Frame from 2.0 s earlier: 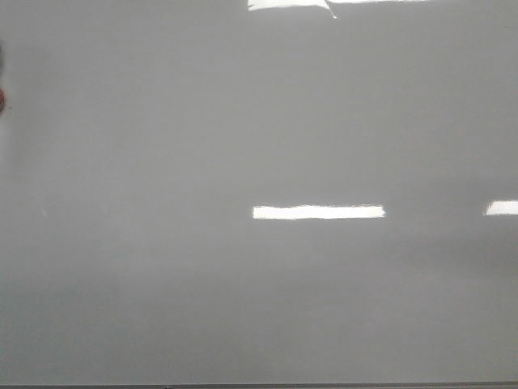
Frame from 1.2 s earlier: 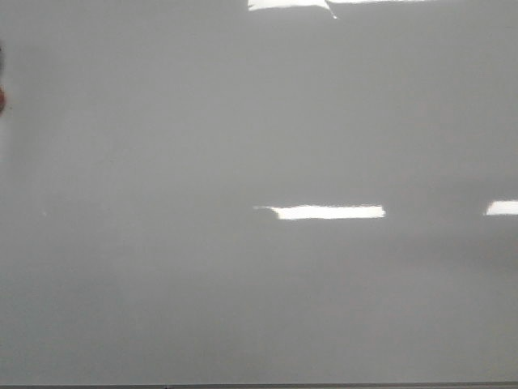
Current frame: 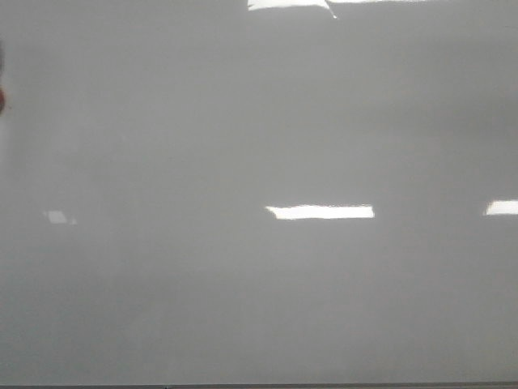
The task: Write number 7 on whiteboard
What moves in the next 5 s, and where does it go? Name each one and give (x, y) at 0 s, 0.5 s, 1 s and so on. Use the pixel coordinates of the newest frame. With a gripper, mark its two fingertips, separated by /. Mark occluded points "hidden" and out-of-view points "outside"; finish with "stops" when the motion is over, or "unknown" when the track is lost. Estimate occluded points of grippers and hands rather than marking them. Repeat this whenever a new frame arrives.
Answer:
whiteboard marker with red magnet: (1, 96) (1, 96) (1, 96) (1, 96) (1, 94) (1, 82) (20, 58) (99, 73) (178, 87) (241, 99) (243, 99)
left gripper: outside outside outside outside (13, 119)/(10, 94) (9, 125)/(13, 89) (22, 115)/(34, 80) (75, 144)/(91, 112) (129, 173)/(148, 143) (172, 197)/(195, 168) (175, 195)/(198, 166)
right gripper: outside outside outside outside outside outside outside outside outside (377, 119)/(333, 77) (315, 108)/(277, 66)

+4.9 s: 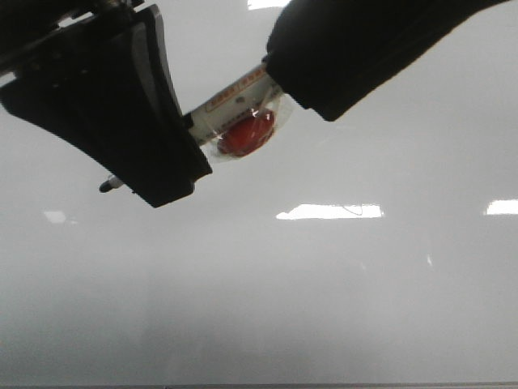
whiteboard marker with red magnet: (243, 99) (244, 100) (398, 37) (457, 15) (447, 22) (441, 45) (460, 129) (449, 128) (415, 60) (387, 34) (377, 34)
left gripper: (173, 196)/(197, 167) (183, 192)/(206, 164) (57, 73)/(70, 50) outside outside outside outside outside (173, 53)/(204, 13) (305, 123)/(343, 68) (323, 128)/(355, 76)
right gripper: (316, 109)/(277, 66) (314, 101)/(275, 63) outside outside (494, 18)/(482, 3) (468, 43)/(458, 25) (491, 126)/(478, 105) outside outside outside outside

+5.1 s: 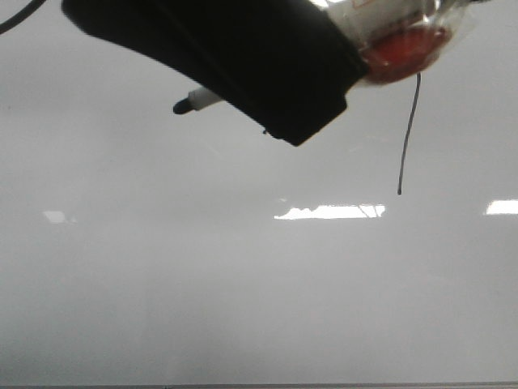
whiteboard marker with red magnet: (376, 36) (137, 28) hidden hidden hidden (3, 71) (3, 75) (2, 79) stops
left gripper: (319, 125)/(350, 75) (93, 80)/(113, 54) outside outside outside (29, 103)/(11, 120) outside outside outside outside outside

